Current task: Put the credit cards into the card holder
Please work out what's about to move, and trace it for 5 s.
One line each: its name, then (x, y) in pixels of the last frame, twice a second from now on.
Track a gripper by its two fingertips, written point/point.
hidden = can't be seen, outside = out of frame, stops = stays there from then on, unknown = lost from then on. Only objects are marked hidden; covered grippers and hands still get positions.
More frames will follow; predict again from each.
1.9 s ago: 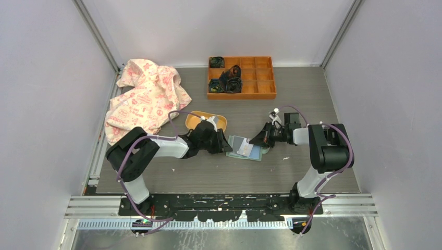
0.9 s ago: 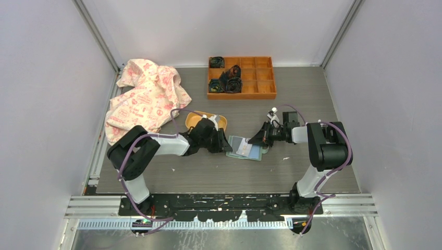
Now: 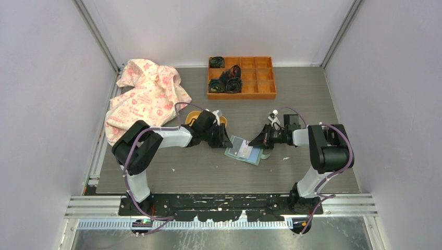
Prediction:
white credit card: (245, 149) (244, 148) (242, 148) (241, 148) (240, 148) hidden hidden hidden (238, 144) stops
robot's left gripper: (227, 146)/(231, 145) (227, 146)/(231, 146) (227, 147)/(231, 146) (227, 147)/(231, 146) (224, 146)/(230, 146) (252, 155)/(255, 156) (245, 152)/(250, 154) (240, 150)/(244, 152) (225, 141)/(228, 141) stops

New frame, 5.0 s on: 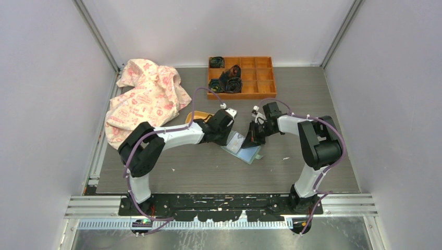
robot's left gripper: (225, 142)/(226, 142) (220, 147)/(222, 148) (205, 144)/(218, 148) (212, 151)/(221, 150) (218, 146)/(227, 145) (222, 144)/(231, 143) (227, 147)/(233, 146) (229, 149)/(234, 147) (231, 148)/(233, 147) stops
robot's right gripper: (242, 147)/(242, 147) (244, 141)/(244, 141) (247, 128)/(255, 120) (243, 136)/(245, 135) (244, 144)/(245, 144) (243, 145)/(244, 145) stops

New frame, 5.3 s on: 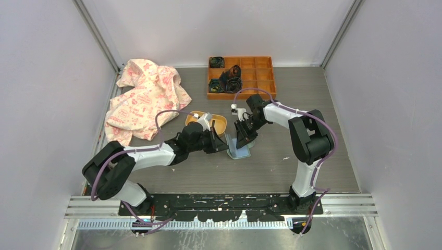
green card holder: (238, 146) (244, 143) (246, 142) (246, 142) (245, 141) (246, 141) (246, 141) (246, 144) (246, 148) (243, 155) (242, 155)
robot's left gripper: (228, 147)/(228, 147) (238, 144)/(238, 144) (245, 141)/(246, 141) (249, 141)/(253, 141) (245, 125)/(249, 125) (233, 127)/(238, 128) (237, 131)/(241, 137) (241, 130)/(244, 136) (240, 137)/(240, 138) (231, 153)/(231, 153) (216, 153)/(224, 156)
robot's right gripper: (237, 148)/(239, 147) (241, 146)/(243, 145) (253, 137)/(255, 137) (257, 130)/(259, 130) (251, 138)/(253, 136) (251, 144)/(253, 142) (254, 143)/(256, 141) (254, 143)/(256, 141) (256, 140)/(257, 139) (254, 149)/(257, 133) (252, 149)/(252, 139)

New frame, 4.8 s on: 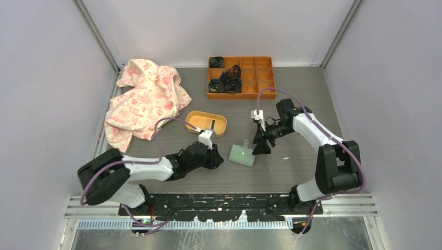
robot's left gripper: (219, 158)/(223, 159) (215, 149)/(223, 155) (239, 155)/(240, 156) (237, 154)/(237, 155) stops
robot's right gripper: (253, 153)/(253, 143) (248, 137)/(249, 121) (248, 141)/(249, 135) (247, 142)/(248, 137) (247, 140)/(247, 139) (246, 140)/(246, 139) (246, 141)/(246, 141) (244, 146)/(244, 146) (245, 152)/(245, 152) stops

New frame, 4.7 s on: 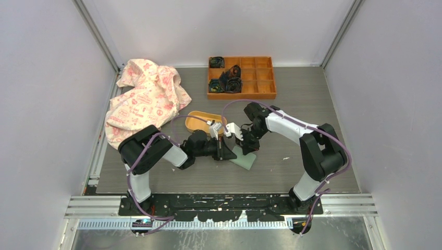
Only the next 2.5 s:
robot's left gripper: (236, 156)/(236, 156) (236, 156)/(236, 156) (236, 156)/(236, 156) (235, 156)/(236, 156) (235, 157)/(235, 157) (224, 148)/(227, 149)
robot's right gripper: (244, 154)/(244, 154) (243, 155)/(243, 154) (243, 156)/(243, 156) (243, 157)/(242, 157) (242, 160)/(242, 160) (250, 153)/(252, 136)

